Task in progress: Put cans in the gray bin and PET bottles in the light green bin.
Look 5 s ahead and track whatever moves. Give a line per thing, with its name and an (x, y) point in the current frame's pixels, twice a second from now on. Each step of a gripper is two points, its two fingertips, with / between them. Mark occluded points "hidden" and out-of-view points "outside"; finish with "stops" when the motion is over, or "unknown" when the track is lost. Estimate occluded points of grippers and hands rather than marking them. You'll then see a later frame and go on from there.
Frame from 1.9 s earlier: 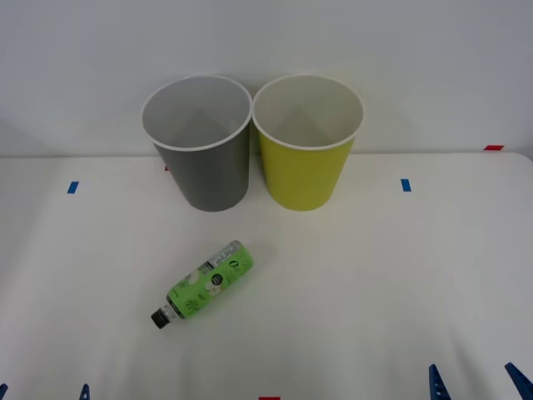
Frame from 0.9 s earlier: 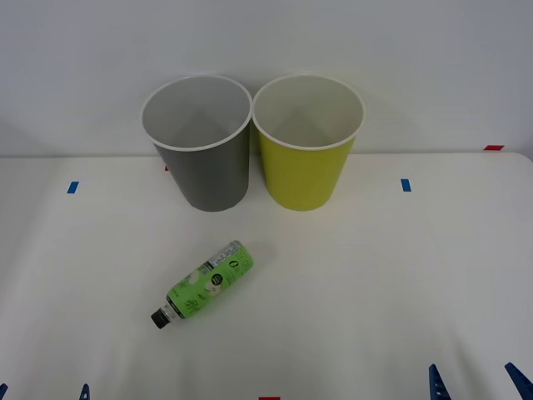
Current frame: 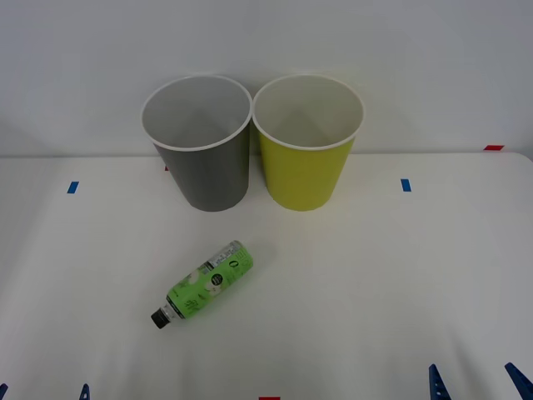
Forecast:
robot's left gripper: (82, 389)/(9, 388) (82, 389)/(9, 388) (82, 389)/(9, 388) (94, 392)/(19, 386) (123, 366)/(59, 345) (121, 331)/(63, 300) (125, 316)/(74, 279) (129, 314)/(89, 268) (143, 303)/(113, 249) (166, 308)/(145, 247) (187, 300)/(166, 243)

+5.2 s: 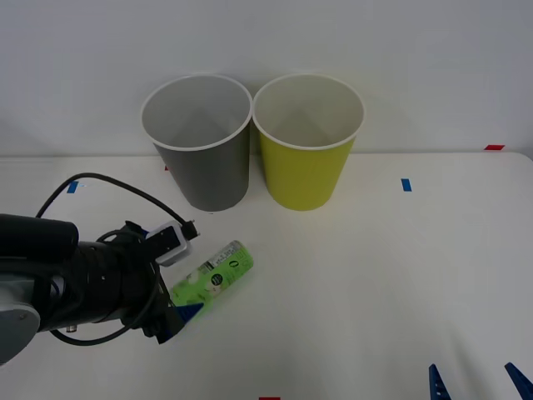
robot's left gripper: (199, 305)/(174, 250) (216, 297)/(191, 246) (222, 295)/(198, 244) (230, 295)/(207, 247) (232, 294)/(208, 248) (236, 294)/(210, 252) (240, 292)/(213, 252) (243, 291)/(214, 253) (238, 293)/(208, 258) (239, 295)/(209, 260) (231, 286)/(217, 270)

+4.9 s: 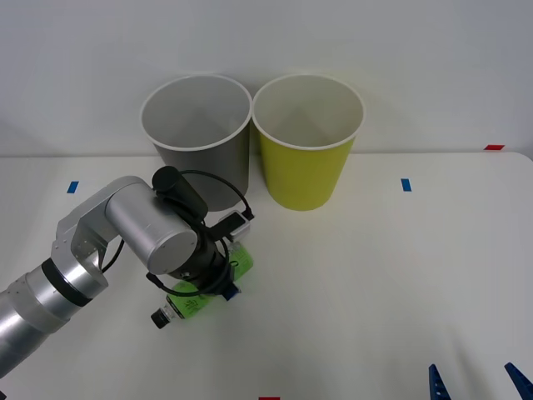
green-labeled PET bottle: (206, 283) (207, 281) (207, 279) (184, 247) (144, 188) (125, 117) (156, 68) (188, 18) (250, 5) (302, 5) (331, 7)
robot's left gripper: (233, 288)/(215, 268) (225, 281)/(225, 281) (228, 270)/(227, 270) (207, 233)/(206, 233) (165, 168)/(164, 167) (146, 92)/(145, 91) (174, 31)/(173, 30) outside outside outside outside

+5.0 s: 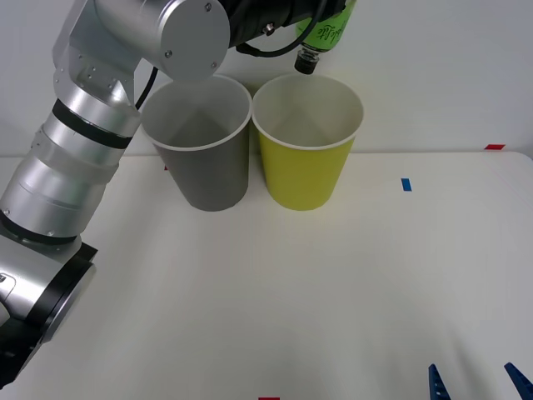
green-labeled PET bottle: (331, 7) (344, 22) (348, 32) (335, 78) (310, 152) stops
robot's left gripper: outside outside outside outside outside (383, 7)/outside outside (229, 41)/(164, 11) (152, 81)/(84, 56) (94, 128)/(29, 111) (80, 154)/(15, 146)

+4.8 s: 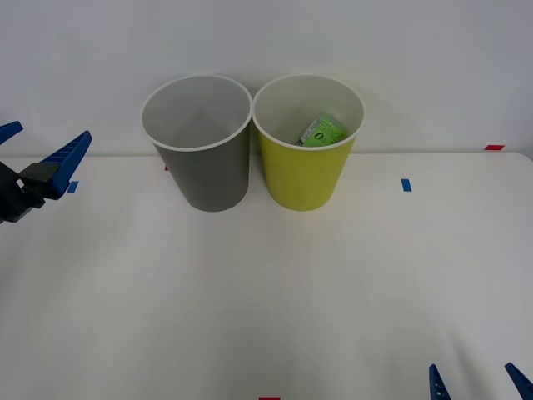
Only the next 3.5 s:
robot's left gripper: (86, 137)/(23, 127) (75, 183)/(5, 175) (94, 256)/(27, 249) (79, 297)/(4, 290) (71, 365)/outside outside stops

